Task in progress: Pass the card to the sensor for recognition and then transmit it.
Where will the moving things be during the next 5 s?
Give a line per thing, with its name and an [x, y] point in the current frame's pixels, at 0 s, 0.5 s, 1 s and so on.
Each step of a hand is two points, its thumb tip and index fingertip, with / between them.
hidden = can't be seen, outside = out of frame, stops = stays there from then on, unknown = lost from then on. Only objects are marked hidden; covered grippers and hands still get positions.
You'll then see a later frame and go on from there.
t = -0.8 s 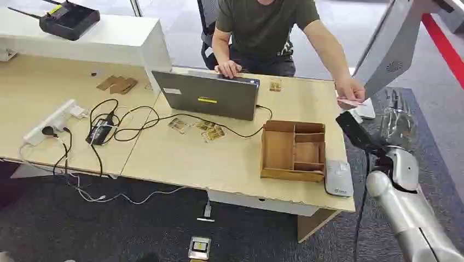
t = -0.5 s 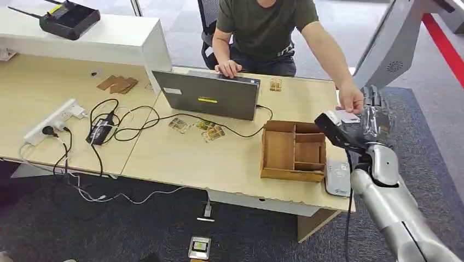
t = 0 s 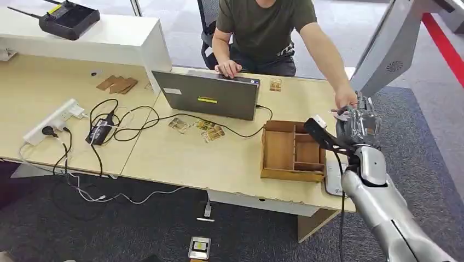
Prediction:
white card: [341, 111] [345, 129] [355, 169] [344, 171] [333, 143] [323, 114] [311, 110] [301, 87] [305, 67] [303, 87] [301, 94]
robot hand: [339, 114]/[347, 107] [339, 130]/[348, 121] [349, 168]/[358, 161] [344, 178]/[355, 172] [331, 147]/[340, 139] [319, 116]/[326, 106] [312, 113]/[320, 103] [309, 130]/[331, 102] [324, 161]/[343, 128] [318, 182]/[328, 141] [307, 189]/[315, 148]
human hand on the right: [341, 110]/[349, 111] [338, 106]/[329, 112] [312, 109]/[316, 112] [312, 109]/[316, 113] [306, 100]/[309, 107] [301, 90]/[302, 102] [298, 99]/[306, 104] [294, 86]/[297, 92] [307, 66]/[306, 73] [302, 86]/[304, 94] [298, 96]/[302, 102]

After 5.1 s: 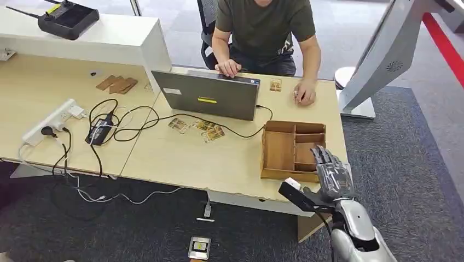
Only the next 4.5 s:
yellow picture card: hidden hidden hidden hidden [318, 157] [317, 141] hidden hidden hidden [294, 68]
robot hand: [304, 190]/[312, 149] [301, 185]/[311, 145] [303, 179]/[308, 156] [306, 175]/[309, 163] [312, 168]/[318, 156] [311, 141]/[320, 129] [307, 121]/[316, 109] [321, 134]/[334, 126] [346, 160]/[365, 159] [371, 186]/[397, 193]
human hand on the right: [298, 97]/[302, 103] [298, 98]/[302, 103] [298, 98]/[302, 104] [298, 99]/[302, 104] [297, 99]/[302, 104] [294, 98]/[301, 104] [283, 85]/[293, 104] [282, 75]/[289, 97] [289, 72]/[293, 87] [296, 68]/[296, 77]

